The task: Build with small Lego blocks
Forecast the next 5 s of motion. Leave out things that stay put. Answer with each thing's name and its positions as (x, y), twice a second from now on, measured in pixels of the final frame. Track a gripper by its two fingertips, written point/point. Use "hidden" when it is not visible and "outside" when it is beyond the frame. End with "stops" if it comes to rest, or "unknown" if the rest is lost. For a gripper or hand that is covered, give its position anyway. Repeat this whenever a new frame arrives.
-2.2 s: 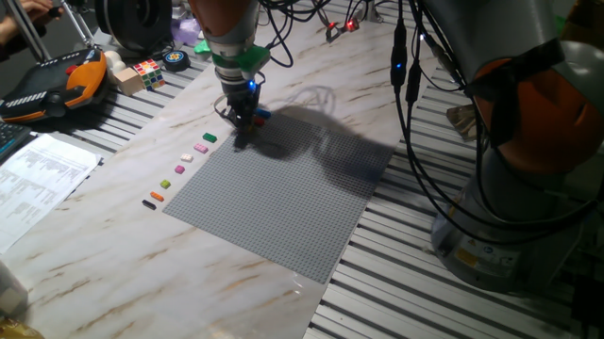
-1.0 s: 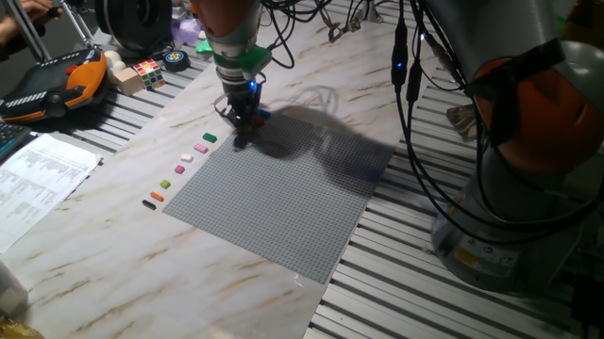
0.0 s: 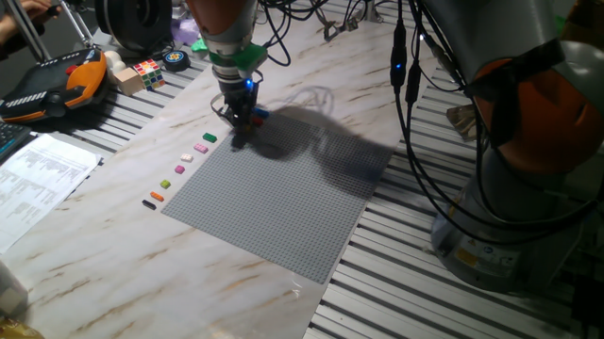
dark green Lego brick: (210, 137) (210, 137) (210, 137) (210, 137) (210, 137) (210, 137) (210, 137) (210, 137) (210, 136) (215, 132) (226, 129)
gripper: (242, 130)/(247, 125) (241, 130)/(247, 123) (233, 126)/(240, 120) (220, 133)/(227, 126) (213, 137)/(220, 130) (209, 139)/(216, 132) (208, 141)/(215, 135) (208, 142)/(215, 136) (210, 141)/(214, 137) (215, 135)/(219, 131) (227, 132)/(231, 127)

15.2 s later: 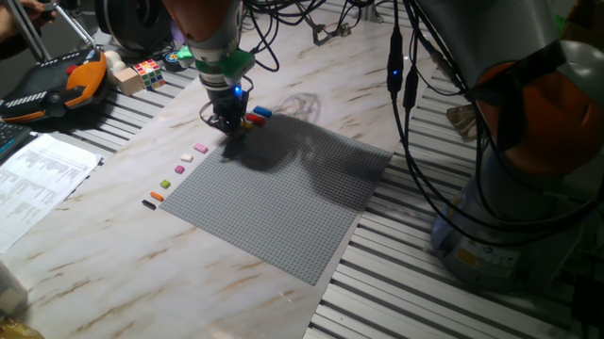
gripper: (236, 137)/(237, 136) (236, 136)/(237, 136) (231, 131)/(231, 131) (224, 136)/(225, 136) (226, 135)/(226, 135) (224, 136)/(225, 135) (212, 144)/(217, 139) (204, 149)/(211, 143) (201, 152)/(208, 145) stops

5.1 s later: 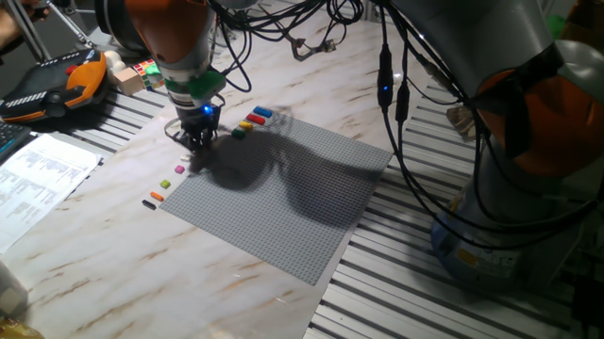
light pink Lego brick: (201, 148) (201, 148) (201, 148) (201, 148) (201, 148) (214, 140) (226, 141) stops
gripper: (201, 155)/(208, 148) (200, 155)/(208, 148) (200, 155)/(209, 147) (200, 153)/(207, 146) (201, 152)/(206, 148) (206, 146)/(210, 142) (223, 143)/(227, 139) (230, 144)/(233, 140) stops

